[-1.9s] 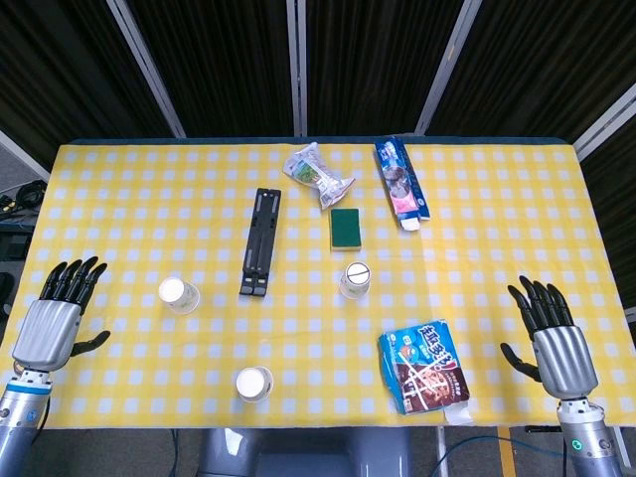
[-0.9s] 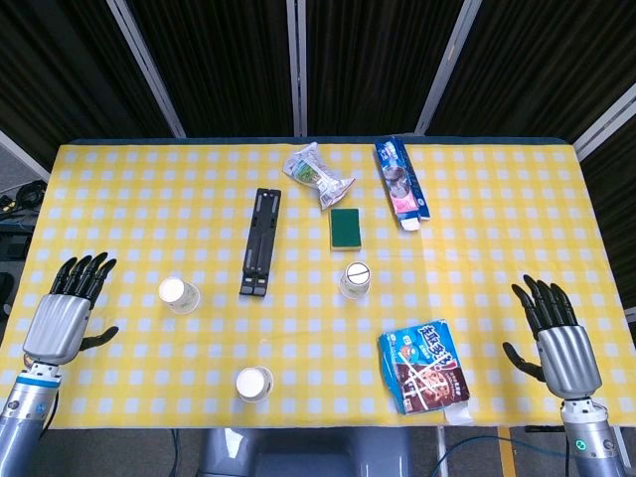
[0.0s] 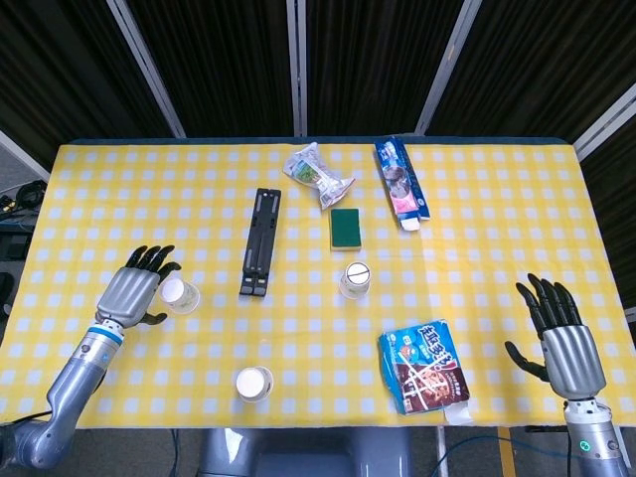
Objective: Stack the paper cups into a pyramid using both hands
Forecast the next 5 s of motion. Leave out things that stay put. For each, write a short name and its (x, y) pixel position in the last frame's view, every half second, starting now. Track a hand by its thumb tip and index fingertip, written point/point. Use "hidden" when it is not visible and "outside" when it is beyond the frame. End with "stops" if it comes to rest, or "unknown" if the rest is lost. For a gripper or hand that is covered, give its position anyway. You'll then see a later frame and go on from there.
white paper cup: (179, 295) (179, 295) (180, 297) (192, 306) (215, 343) (229, 375) (230, 391) stops
white paper cup: (254, 384) (254, 384) (254, 384) (254, 384) (254, 384) (261, 393) (266, 398) stops
left robot hand: (166, 316)/(181, 267) (173, 305)/(187, 268) (170, 307)/(180, 279) (180, 316)/(191, 288) (200, 353)/(217, 327) (213, 384)/(234, 360) (214, 399)/(237, 377) (212, 407)/(245, 371) (205, 405)/(245, 351) (177, 370)/(198, 307) (136, 339)/(140, 271)
right robot hand: (507, 342)/(517, 283) (508, 342)/(520, 282) (508, 342)/(519, 282) (507, 342)/(518, 282) (507, 342)/(518, 282) (508, 341)/(519, 282) (509, 341)/(520, 282) (508, 341)/(519, 282) (507, 341)/(517, 282) (491, 334)/(498, 275) (427, 314)/(417, 255)

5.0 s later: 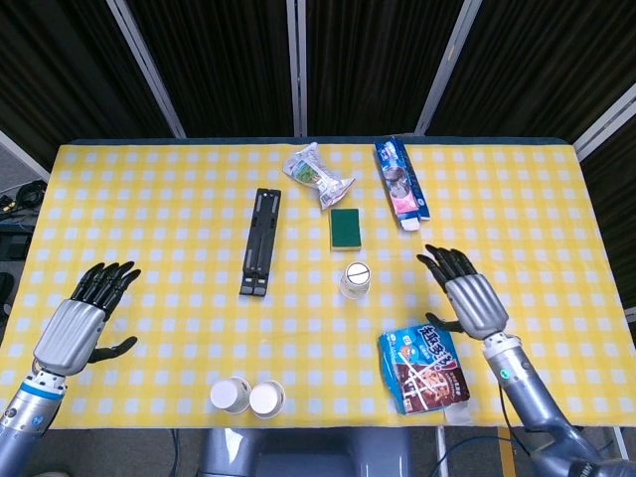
paper cup with black line: (355, 280) (355, 280) (355, 280) (350, 287) (325, 305) (296, 348) (279, 377) (267, 388) (255, 391) (245, 396) (243, 399)
right robot hand: (427, 314)/(417, 255) (374, 302)/(359, 250) (368, 290)/(358, 254) (361, 294)/(354, 267) (341, 312)/(331, 284) (315, 354)/(298, 326) (300, 382)/(281, 354) (288, 392)/(267, 364) (276, 394)/(256, 367) (266, 398)/(245, 374) (263, 402)/(243, 378)

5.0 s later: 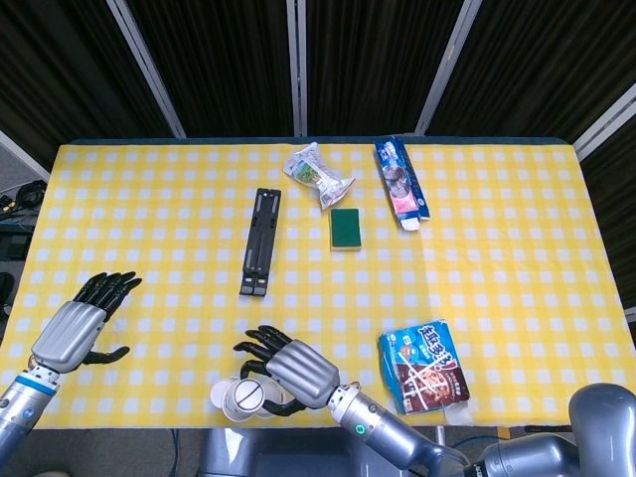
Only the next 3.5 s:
paper cup with black line: (243, 399) (243, 399) (246, 400) (252, 394) stops
left robot hand: (129, 349)/(141, 279) (127, 349)/(140, 280) (127, 350)/(139, 281) (127, 350)/(139, 280) (127, 350)/(139, 280) (127, 350)/(139, 280) (126, 347)/(136, 278) (125, 342)/(129, 274)
right robot hand: (263, 402)/(243, 378) (264, 403)/(243, 379) (265, 405)/(244, 381) (266, 402)/(244, 375) (269, 400)/(240, 364) (283, 385)/(250, 340) (342, 340)/(320, 292) (438, 320)/(435, 267)

